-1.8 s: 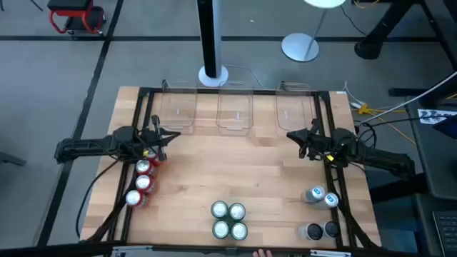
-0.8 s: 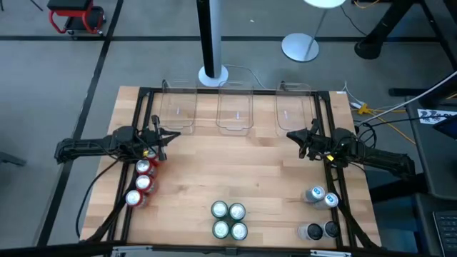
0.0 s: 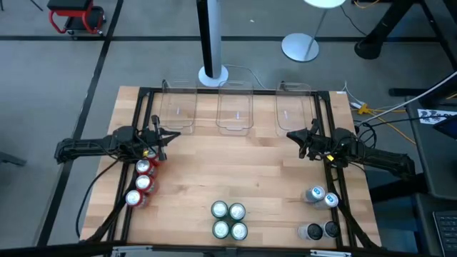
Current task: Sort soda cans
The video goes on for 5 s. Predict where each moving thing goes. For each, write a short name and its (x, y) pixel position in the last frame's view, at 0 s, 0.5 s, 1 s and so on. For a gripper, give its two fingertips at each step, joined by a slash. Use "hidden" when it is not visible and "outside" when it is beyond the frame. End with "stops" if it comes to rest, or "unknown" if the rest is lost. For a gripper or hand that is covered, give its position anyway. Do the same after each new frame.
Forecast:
robot's left gripper: (181, 134)/(181, 134) (181, 134)/(181, 134) (180, 132)/(180, 132) (172, 123)/(172, 123) (163, 112)/(163, 112) (152, 125)/(152, 125) (152, 122)/(155, 125) (154, 122)/(162, 131) (153, 141)/(160, 151) (156, 140)/(164, 150) (148, 139)/(161, 150)

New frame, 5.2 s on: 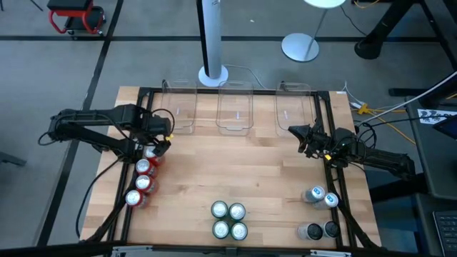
red soda can: (154, 155) (154, 155) (154, 155) (154, 155) (154, 155) (158, 148) (164, 130) (170, 111) (176, 98) (181, 96) (185, 95)
robot's left gripper: (147, 137)/(160, 149) (147, 142)/(160, 153) (146, 147)/(160, 157) (146, 148)/(160, 158) (149, 150)/(158, 158) (155, 146)/(165, 155) (158, 126)/(169, 134) (166, 103)/(177, 111) (165, 91)/(176, 99) (172, 87)/(182, 95) (178, 90)/(187, 97)

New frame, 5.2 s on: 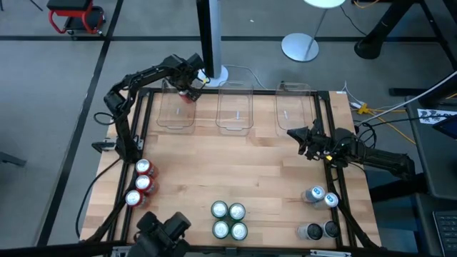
robot's left gripper: (178, 88)/(187, 96) (178, 87)/(188, 95) (180, 84)/(190, 93) (177, 85)/(186, 94) (175, 83)/(185, 92) (166, 94)/(178, 104) (169, 113)/(182, 121) (170, 138)/(184, 146) (157, 161)/(171, 169) (144, 171)/(160, 176) (137, 168)/(154, 171)

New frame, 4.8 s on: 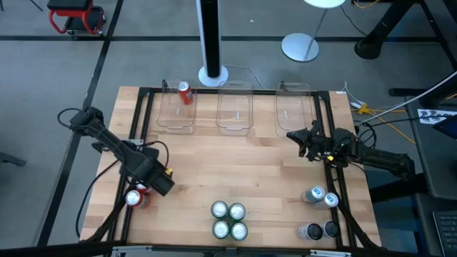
robot's left gripper: (139, 169)/(156, 173) (136, 165)/(153, 168) (135, 161)/(151, 164) (141, 160)/(156, 164) (151, 163)/(166, 168) (161, 164)/(174, 170) (162, 164)/(176, 170) (164, 163)/(178, 169) (166, 160)/(178, 166) (169, 136)/(182, 142) (169, 103)/(181, 110)

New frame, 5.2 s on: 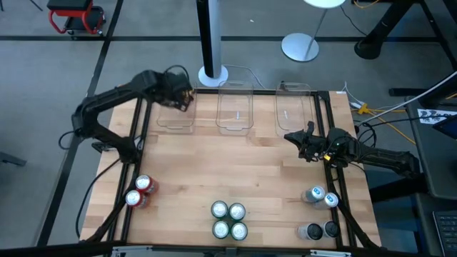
robot's left gripper: (163, 93)/(176, 100) (159, 90)/(171, 94) (161, 91)/(173, 93) (161, 94)/(173, 96) (162, 94)/(176, 96) (158, 88)/(173, 91) (175, 91)/(187, 96) (193, 120)/(204, 127) (192, 155)/(200, 164) (164, 173)/(176, 181) (139, 175)/(155, 181)

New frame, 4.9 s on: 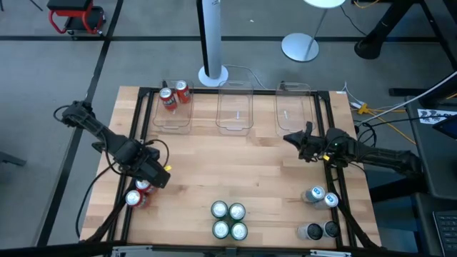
red soda can: (146, 184) (146, 184) (146, 184) (146, 184) (146, 183) hidden hidden (164, 101) (173, 102) (177, 104) (179, 105)
robot's left gripper: (143, 176)/(158, 182) (137, 176)/(152, 182) (136, 179)/(151, 185) (140, 180)/(154, 186) (143, 178)/(155, 184) (153, 166)/(165, 172) (164, 134)/(177, 140) (164, 103)/(176, 109) (171, 101)/(182, 107) (174, 106)/(184, 113) (172, 103)/(184, 111)

